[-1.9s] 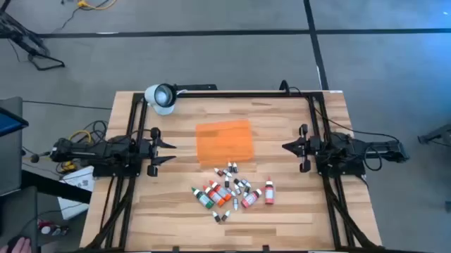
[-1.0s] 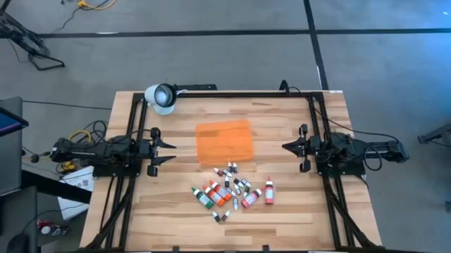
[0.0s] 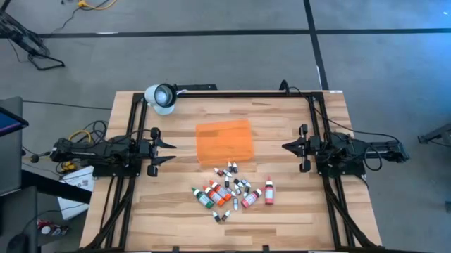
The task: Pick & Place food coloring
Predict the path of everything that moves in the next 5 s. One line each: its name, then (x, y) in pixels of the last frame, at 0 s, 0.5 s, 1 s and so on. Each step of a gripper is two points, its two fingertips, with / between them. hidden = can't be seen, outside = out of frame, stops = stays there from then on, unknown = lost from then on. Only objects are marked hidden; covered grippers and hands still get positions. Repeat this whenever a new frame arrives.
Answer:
robot's right gripper: (282, 146)/(282, 146) (283, 144)/(283, 144) (298, 129)/(298, 129) (293, 130)/(293, 130) (297, 122)/(297, 122) (251, 142)/(252, 136) (258, 170)/(263, 165) (266, 190)/(276, 184) (265, 192)/(275, 185) (267, 191)/(277, 184) (269, 195)/(278, 190)

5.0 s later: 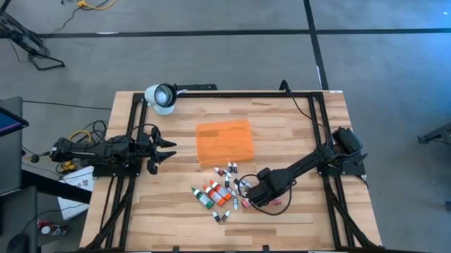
red food coloring bottle: (273, 193) (273, 194) (273, 193) (273, 193) (271, 173) (251, 149) (239, 135) (222, 129) (228, 122) (235, 123) (231, 125)
robot's right gripper: (269, 195)/(278, 190) (269, 196)/(276, 191) (271, 197)/(276, 191) (270, 192)/(274, 188) (260, 177)/(265, 173) (244, 144)/(248, 140) (236, 130)/(241, 127) (217, 129)/(220, 124) (217, 123)/(220, 118) (237, 127)/(238, 122) (226, 125)/(229, 120)

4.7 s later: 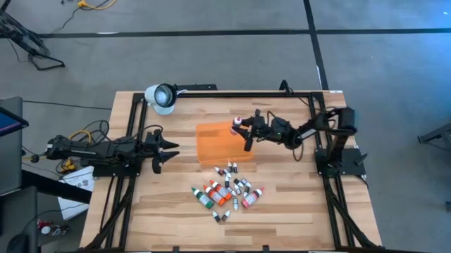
red food coloring bottle: (236, 126) (228, 124) (224, 123) (225, 124) (224, 124) (223, 124) (223, 124) (225, 122) (227, 121) (229, 122) (232, 124)
robot's right gripper: (231, 127)/(233, 122) (222, 125)/(224, 120) (220, 126)/(223, 121) (221, 126)/(224, 121) (221, 125)/(224, 120) (217, 128)/(220, 122) (219, 127)/(222, 121) (221, 123)/(225, 118) stops

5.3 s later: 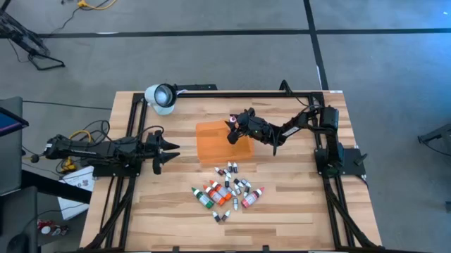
red food coloring bottle: (233, 123) (232, 123) (232, 124) (232, 124) (234, 123) (236, 124) (237, 124) (241, 124) (244, 123) (247, 122) (248, 123)
robot's right gripper: (225, 121)/(230, 115) (224, 121)/(229, 115) (223, 122)/(225, 118) (224, 121)/(227, 117) (227, 119)/(230, 116) (229, 119)/(233, 116) (230, 119)/(233, 116) (234, 118)/(238, 115) (237, 117)/(241, 115) (243, 112)/(247, 110) (242, 116)/(246, 113)

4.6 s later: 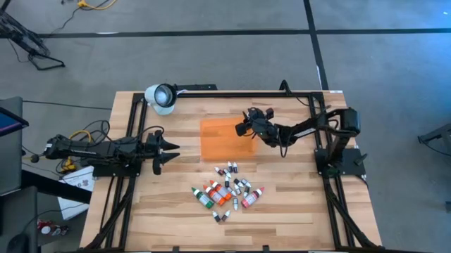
robot's left gripper: (180, 148)/(180, 154) (180, 148)/(180, 154) (181, 149)/(181, 155) (181, 149)/(181, 155) (181, 149)/(181, 155) (181, 149)/(181, 155) (181, 149)/(181, 155) (181, 149)/(181, 155) (181, 149)/(181, 155) (178, 170)/(174, 177) (178, 184)/(173, 191)
robot's right gripper: (243, 112)/(247, 110) (241, 115)/(245, 113) (241, 115)/(246, 112) (240, 117)/(248, 112) (241, 116)/(248, 112) (240, 111)/(248, 106) (242, 145)/(247, 135) (250, 195)/(251, 186) (253, 197)/(254, 188) (247, 198)/(247, 190) (243, 194)/(243, 188)

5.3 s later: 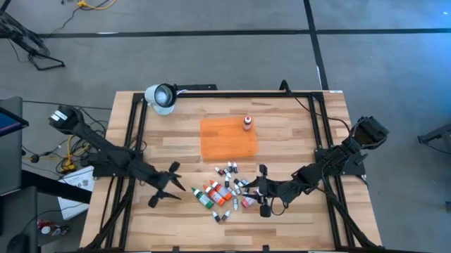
green food coloring bottle: (203, 198) (203, 198) (203, 198) (203, 199) (202, 200) (201, 199) (198, 196) (195, 192) (194, 192) (193, 191) (188, 188)
robot's left gripper: (186, 192)/(182, 199) (199, 194)/(195, 200) (199, 190)/(195, 196) (198, 191)/(194, 197) (199, 195)/(196, 199) (197, 194)/(194, 199) (194, 190)/(191, 195) (190, 187)/(187, 192) (190, 187)/(187, 193) (187, 186)/(185, 191) (184, 184)/(182, 189)

